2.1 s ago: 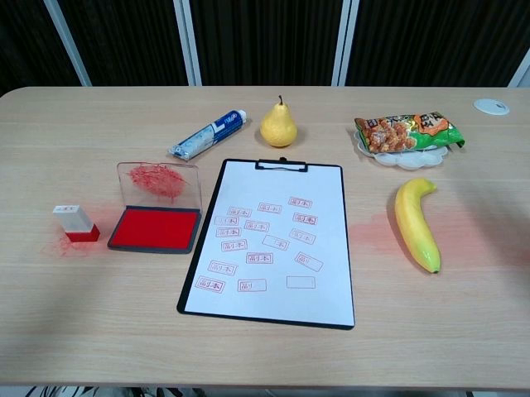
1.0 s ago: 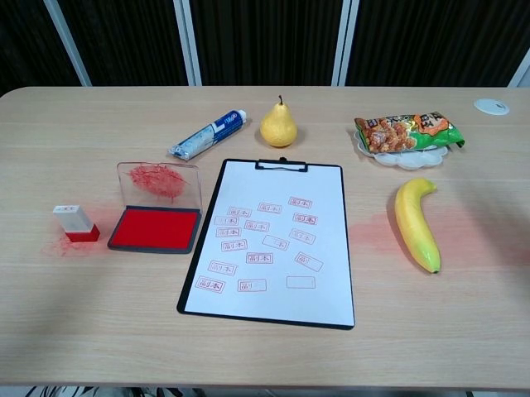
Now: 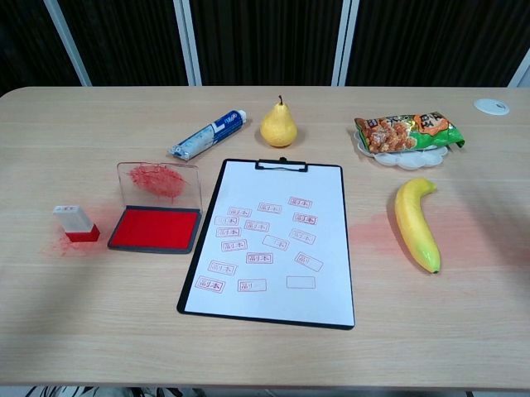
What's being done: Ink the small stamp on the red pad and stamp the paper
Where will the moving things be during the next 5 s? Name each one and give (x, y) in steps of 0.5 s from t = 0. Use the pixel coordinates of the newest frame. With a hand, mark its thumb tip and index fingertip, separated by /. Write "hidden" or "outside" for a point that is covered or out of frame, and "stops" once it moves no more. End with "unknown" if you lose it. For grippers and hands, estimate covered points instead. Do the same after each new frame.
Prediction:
small white and red stamp: (77, 224) (77, 224) (77, 224) (77, 224) (77, 224) (77, 224) (77, 224) (75, 225) (78, 219) (99, 209) (134, 205)
grey robot hand with black fingers: outside outside (9, 190)/(12, 158) (36, 208)/(44, 186) (58, 218)/(64, 200) (64, 220)/(64, 205) (65, 221)/(63, 207) (64, 221)/(60, 208) (67, 215)/(62, 203) (87, 205)/(83, 192) (124, 199)/(121, 187)

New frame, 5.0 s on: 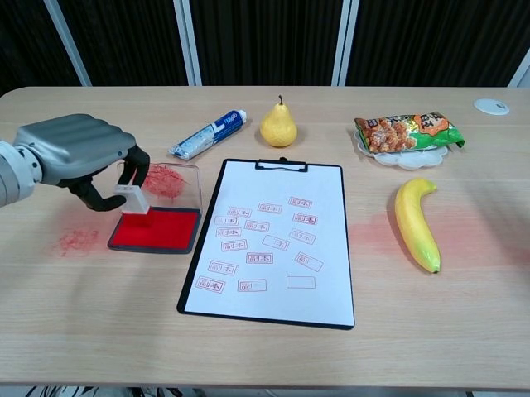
small white and red stamp: (134, 205) (148, 211) (153, 214) (154, 213) (152, 214) (150, 219) (155, 215) (187, 185) (242, 215) (268, 240) (279, 248)
grey robot hand with black fingers: (124, 199)/(121, 187) (141, 205)/(138, 193) (148, 210)/(143, 197) (149, 207)/(144, 195) (147, 209)/(142, 196) (146, 215)/(141, 202) (150, 211)/(145, 197) (181, 179)/(176, 164) (238, 211)/(233, 194) (267, 237)/(264, 218) (279, 245)/(276, 227)

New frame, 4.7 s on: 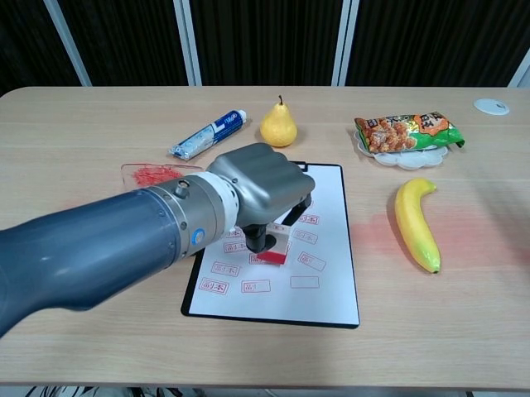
small white and red stamp: (274, 244) (282, 251) (287, 255) stops
grey robot hand with black fingers: (274, 240)/(271, 222) (282, 248)/(280, 230) (288, 252)/(286, 236) (290, 253)/(288, 236) (290, 254)/(289, 237) (289, 254)/(288, 238) (290, 256)/(288, 239) stops

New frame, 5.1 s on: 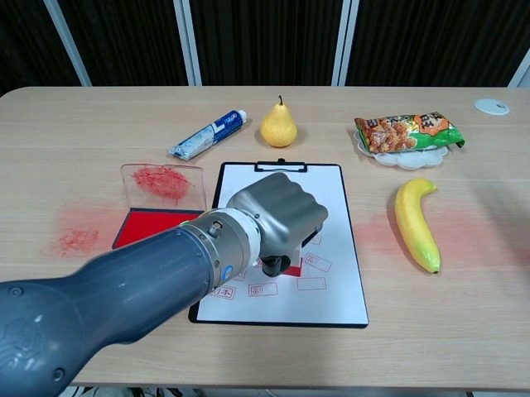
small white and red stamp: (288, 258) (291, 253) (321, 180) (207, 161) (94, 183) (52, 209) (61, 222) (69, 223) (71, 224) (64, 222) (65, 224)
grey robot hand with black fingers: (289, 260)/(287, 242) (291, 254)/(290, 236) (320, 183)/(314, 160) (202, 164)/(194, 143) (88, 184)/(80, 165) (46, 210)/(39, 193) (55, 223)/(48, 207) (64, 225)/(56, 208) (66, 225)/(58, 208) (61, 222)/(53, 206) (60, 223)/(54, 207)

